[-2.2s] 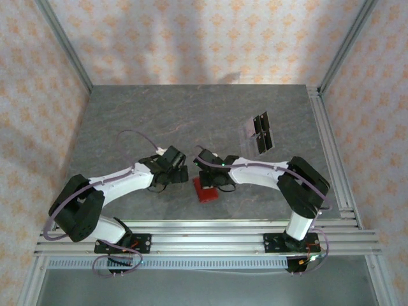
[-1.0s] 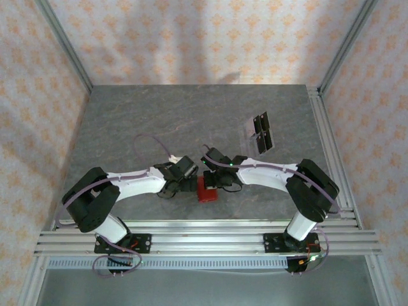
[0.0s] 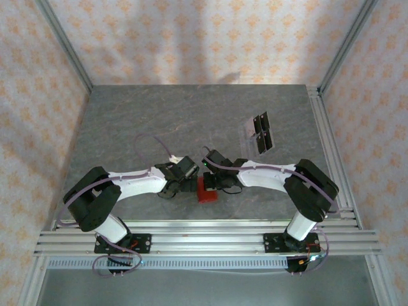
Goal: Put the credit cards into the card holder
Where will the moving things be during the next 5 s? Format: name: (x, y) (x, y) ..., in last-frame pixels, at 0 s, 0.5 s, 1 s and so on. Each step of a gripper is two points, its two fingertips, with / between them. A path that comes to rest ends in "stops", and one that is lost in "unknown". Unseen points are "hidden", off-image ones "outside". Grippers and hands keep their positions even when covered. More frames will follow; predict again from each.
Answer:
robot's left gripper: (170, 183)/(192, 183) (170, 183)/(192, 183) (170, 183)/(192, 183) (170, 182)/(191, 183) (170, 182)/(192, 183) (170, 182)/(192, 183) (170, 183)/(192, 183) (169, 183)/(191, 183) (169, 183)/(191, 182) (168, 174)/(190, 173) (152, 168)/(174, 162)
robot's right gripper: (208, 185)/(208, 185) (208, 186)/(208, 186) (209, 187)/(209, 187) (207, 187)/(207, 187) (207, 188)/(215, 187) (214, 189)/(222, 188) (210, 188)/(218, 186) (208, 189)/(214, 188) (208, 188)/(213, 187) (213, 186)/(220, 184) (214, 190)/(221, 189)

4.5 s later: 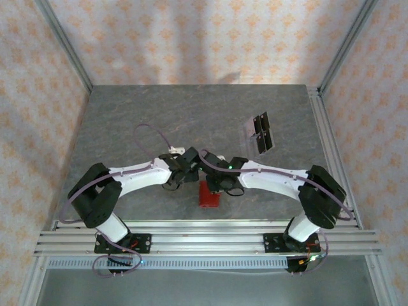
robot's left gripper: (168, 174)/(190, 173) (152, 168)/(174, 162) (150, 171)/(173, 166) (150, 172)/(173, 167) (151, 172)/(174, 167) (152, 172)/(174, 167) (153, 172)/(175, 167) (162, 180)/(184, 177) (164, 184)/(186, 182) stops
robot's right gripper: (213, 186)/(220, 185) (214, 190)/(221, 189) (211, 189)/(218, 187) (212, 191)/(218, 189) (210, 191)/(216, 189) (213, 192)/(217, 191) (215, 191)/(215, 191) (209, 188)/(209, 188) (205, 190)/(205, 190) stops

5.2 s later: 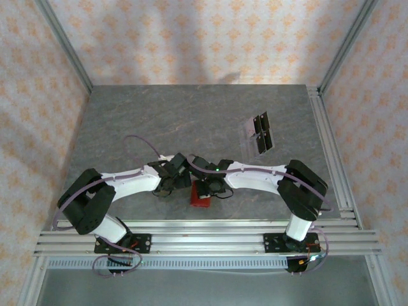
robot's left gripper: (163, 184)/(185, 180) (163, 184)/(185, 180) (150, 182)/(172, 177) (156, 195)/(175, 193) (168, 196)/(187, 198) (170, 195)/(188, 197) (169, 196)/(187, 198) (170, 196)/(187, 198) (171, 196)/(187, 198) (169, 193)/(187, 196) (140, 150)/(166, 145)
robot's right gripper: (205, 192)/(205, 192) (205, 192)/(205, 192) (203, 190)/(203, 190) (200, 189)/(200, 189) (198, 189)/(198, 189) (197, 192)/(197, 192) (198, 192)/(198, 192) (199, 192)/(199, 192) (198, 191)/(198, 191) (186, 170)/(199, 170) (225, 120)/(247, 127)

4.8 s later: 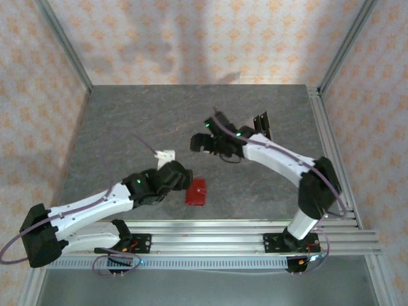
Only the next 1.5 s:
robot's left gripper: (163, 172)/(187, 173) (107, 141)/(132, 133) (101, 155)/(125, 148) (119, 147)/(142, 144)
robot's right gripper: (195, 146)/(216, 149) (276, 115)/(299, 127) (286, 141)/(309, 150) (280, 134)/(302, 142)

